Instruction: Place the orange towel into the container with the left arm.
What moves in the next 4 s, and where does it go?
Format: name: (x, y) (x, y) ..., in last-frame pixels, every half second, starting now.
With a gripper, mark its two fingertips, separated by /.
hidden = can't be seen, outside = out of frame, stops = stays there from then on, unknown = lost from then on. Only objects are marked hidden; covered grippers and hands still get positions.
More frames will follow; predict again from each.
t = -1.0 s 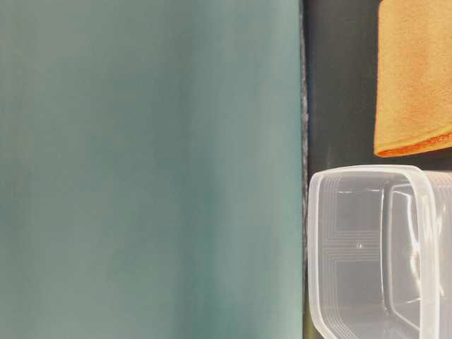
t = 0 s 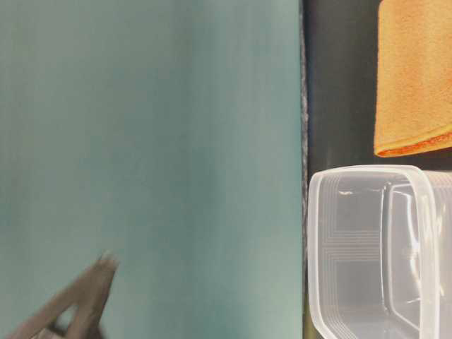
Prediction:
orange towel: (420, 74) (420, 74) (420, 74) (421, 73) (387, 74) (221, 112) (247, 243) (345, 256) (378, 261)
black robot gripper: (106, 255)/(114, 263) (241, 91)/(246, 99) (416, 35)/(419, 42) (435, 35)/(438, 48) (401, 41)/(405, 57) (189, 96)/(193, 105) (221, 248)/(225, 255) (311, 263)/(318, 272) (318, 267)/(343, 284)

